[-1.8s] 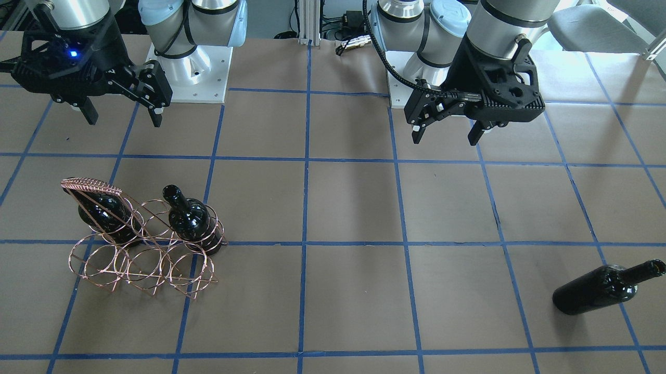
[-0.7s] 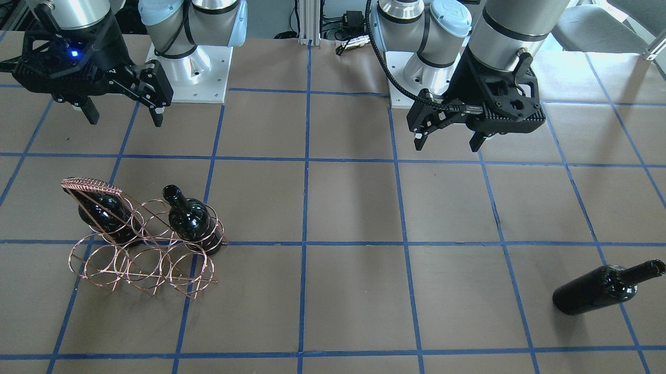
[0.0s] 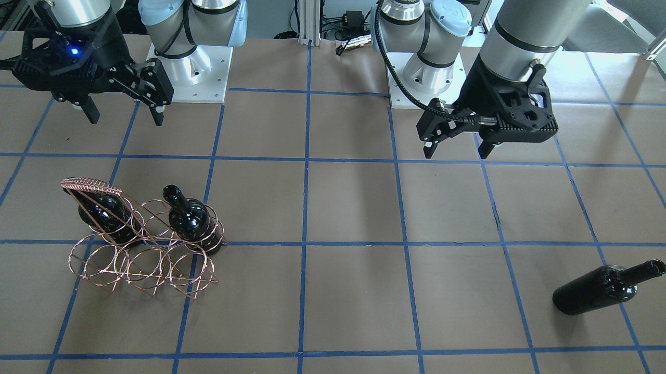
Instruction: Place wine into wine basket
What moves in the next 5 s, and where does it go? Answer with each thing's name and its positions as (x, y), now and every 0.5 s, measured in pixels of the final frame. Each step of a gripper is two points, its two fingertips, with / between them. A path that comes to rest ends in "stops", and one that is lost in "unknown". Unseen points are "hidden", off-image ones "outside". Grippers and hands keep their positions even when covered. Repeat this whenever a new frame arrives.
dark wine bottle: (604, 288) (604, 288) (604, 288) (604, 288) (604, 288) (604, 288) (604, 288) (604, 288) (607, 283) (567, 266) (477, 231)
robot's left gripper: (499, 158)/(449, 159) (584, 179)/(532, 179) (645, 206)/(593, 203) outside/(624, 237) outside/(629, 262) outside/(625, 270) (664, 273)/(626, 270) (649, 270)/(628, 268) (651, 265)/(633, 264) (599, 244)/(581, 244) (499, 205)/(482, 204)
robot's right gripper: (170, 118)/(115, 117) (168, 103)/(112, 101) (169, 100)/(114, 99) (170, 119)/(115, 118) stops

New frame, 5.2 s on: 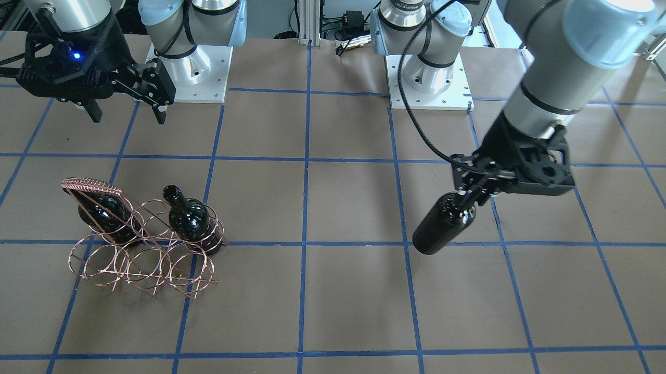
dark wine bottle: (447, 219) (397, 199) (362, 184) stops
robot's left gripper: (467, 191)/(451, 190) (400, 167)/(385, 166) (384, 160)/(370, 158) (384, 159)/(369, 157) (395, 153)/(361, 149) (428, 139)/(377, 135) (485, 148)/(434, 151) (499, 144)/(449, 149) (517, 125)/(464, 133) (522, 120)/(470, 127) (558, 120)/(506, 128)
robot's right gripper: (172, 118)/(118, 117) (171, 118)/(117, 117) (173, 118)/(118, 117) (172, 117)/(117, 116) (171, 114)/(116, 113) (185, 111)/(132, 107) (262, 107)/(212, 100) (346, 116)/(301, 109) (387, 127)/(345, 120) (392, 135)/(351, 129) (391, 141)/(351, 135)

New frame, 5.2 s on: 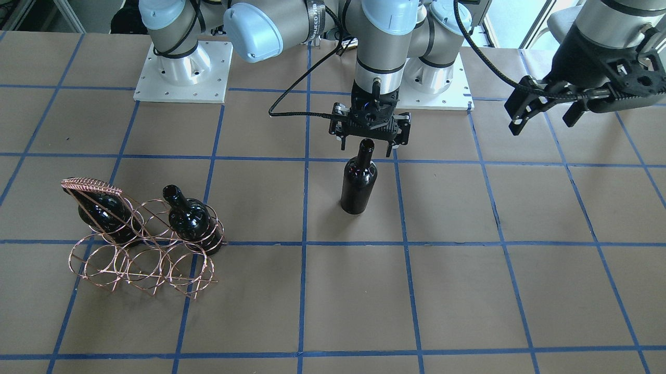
dark wine bottle: (359, 181) (359, 181) (359, 181) (359, 181) (359, 181) (359, 181) (359, 181) (361, 178) (335, 165) (277, 141) (220, 126)
robot's left gripper: (569, 119)/(517, 129) (590, 118)/(539, 129) (580, 119)/(530, 129) (580, 118)/(530, 128) (579, 118)/(530, 128) (576, 119)/(527, 129) (574, 117)/(526, 127) (573, 116)/(525, 126) (573, 116)/(524, 126) (573, 116)/(524, 126) (567, 117)/(518, 126)
robot's right gripper: (390, 143)/(351, 136) (388, 150)/(351, 145) (385, 153)/(349, 148) (384, 152)/(350, 147) (380, 152)/(356, 149) (380, 150)/(360, 148) (381, 149)/(359, 146) (378, 147)/(364, 145) (368, 130)/(352, 128) (308, 103)/(291, 100) (228, 89)/(210, 86)

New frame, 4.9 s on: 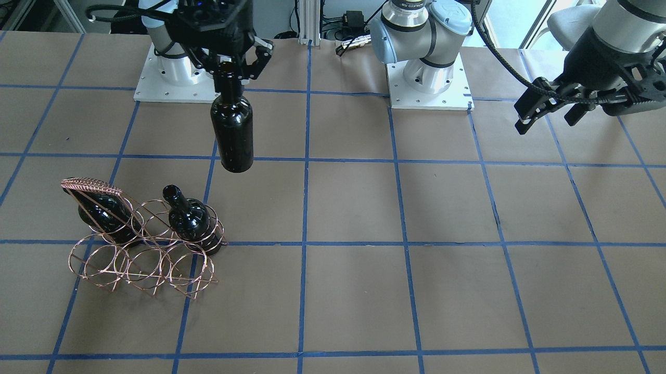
dark wine bottle: (232, 124) (182, 135) (131, 146) (123, 162) (126, 178) (129, 183) (132, 188) (135, 192) (139, 195) (144, 201) (149, 208)
robot's left gripper: (570, 117)/(522, 127) (531, 117)/(480, 122) (498, 112)/(447, 114) (487, 113)/(436, 114) (484, 115)/(435, 116) (483, 117)/(434, 118) (483, 119)/(433, 120) (483, 122)/(434, 123) stops
robot's right gripper: (245, 90)/(227, 87) (171, 95)/(152, 92) (126, 109)/(108, 107) (125, 131)/(107, 129) (128, 145)/(111, 143) (134, 155)/(117, 152) (134, 158)/(118, 154) (134, 159)/(117, 156) (139, 161)/(123, 158) (146, 168)/(131, 165) (152, 177)/(137, 173)

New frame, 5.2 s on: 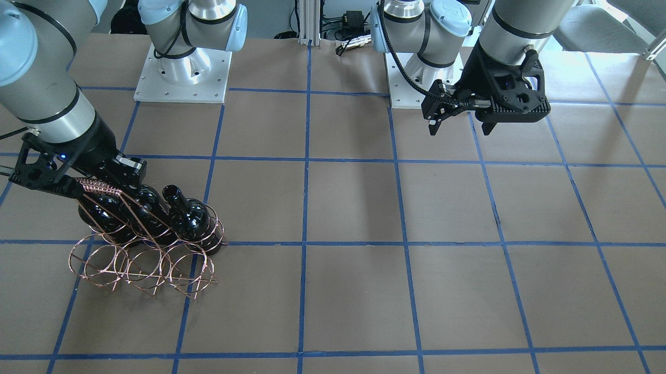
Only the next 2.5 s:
robot's right gripper: (154, 180)/(140, 177) (157, 185)/(143, 181) (157, 189)/(138, 183) (162, 168)/(118, 155) (195, 112)/(144, 105) (187, 97)/(134, 94)

